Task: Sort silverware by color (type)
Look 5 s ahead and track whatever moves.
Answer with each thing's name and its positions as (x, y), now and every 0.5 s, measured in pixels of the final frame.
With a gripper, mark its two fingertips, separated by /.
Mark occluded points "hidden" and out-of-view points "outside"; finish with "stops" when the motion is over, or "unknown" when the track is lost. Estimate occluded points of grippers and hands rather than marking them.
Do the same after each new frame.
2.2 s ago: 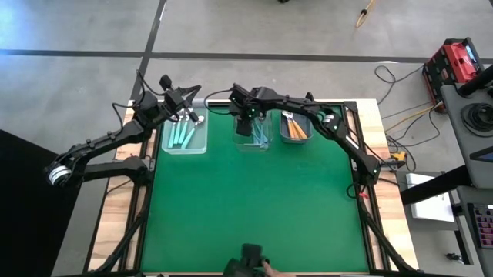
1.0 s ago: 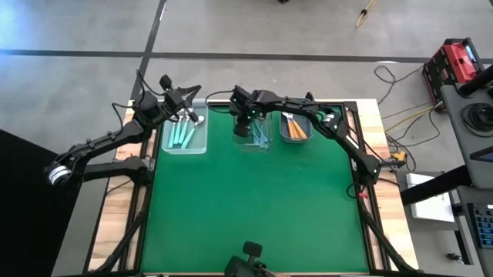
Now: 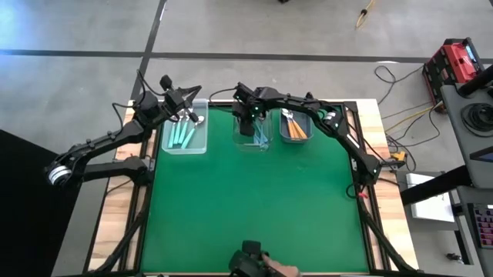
blue-handled spoon: (257, 129) (257, 129) (257, 129) (255, 129) (251, 131) (250, 131) (250, 131) (249, 131) stops
robot's right gripper: (241, 127)/(242, 118) (240, 120)/(243, 111) (251, 127)/(252, 122) (252, 127)/(252, 127) (246, 127)/(246, 127) (245, 122)/(245, 122) (250, 120)/(250, 120) (253, 132)/(253, 132) (243, 130)/(243, 130) (240, 118)/(240, 118) (238, 120)/(239, 111)

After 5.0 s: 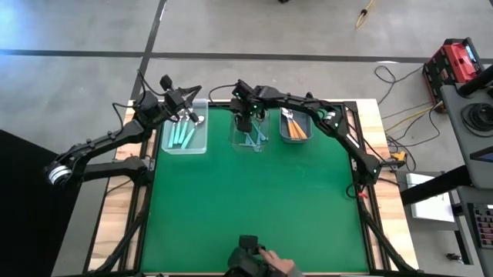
robot's right gripper: (238, 120)/(239, 111) (238, 121)/(238, 115) (237, 117)/(237, 117) (240, 109)/(240, 109) (238, 104)/(238, 104) (239, 105)/(239, 105) (238, 106)/(241, 104) (246, 113)/(247, 111) (247, 119)/(247, 119) (248, 121)/(248, 121) (252, 114)/(252, 114)

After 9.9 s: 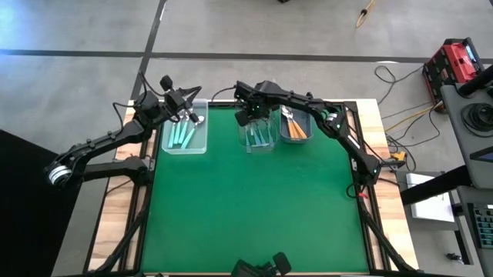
robot's left gripper: (201, 87)/(201, 87) (201, 86)/(201, 86) (216, 115)/(216, 115) (230, 145)/(230, 145) (246, 154)/(246, 154) (248, 148)/(248, 148) (246, 146)/(246, 146) (236, 151)/(236, 151) (216, 185)/(216, 185) (202, 175)/(202, 175) (190, 166)/(190, 166)
robot's right gripper: (252, 119)/(258, 116) (251, 111)/(252, 109) (253, 138)/(253, 138) (272, 153)/(272, 153) (283, 153)/(283, 153) (278, 149)/(278, 149) (278, 150)/(278, 150) (271, 166)/(271, 166) (272, 182)/(272, 182) (287, 176)/(287, 176) (298, 174)/(298, 174)

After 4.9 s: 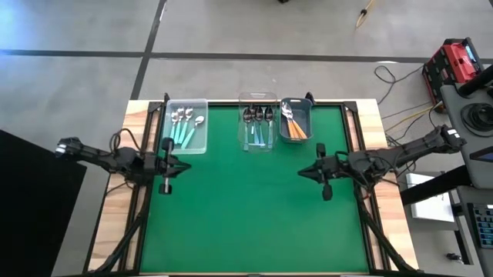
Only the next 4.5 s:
robot's left gripper: (192, 166)/(192, 166) (190, 163)/(190, 163) (191, 161)/(191, 161) (192, 155)/(192, 155) stops
robot's right gripper: (297, 174)/(297, 174) (305, 173)/(305, 173) (316, 168)/(316, 168) (310, 169)/(310, 169) stops

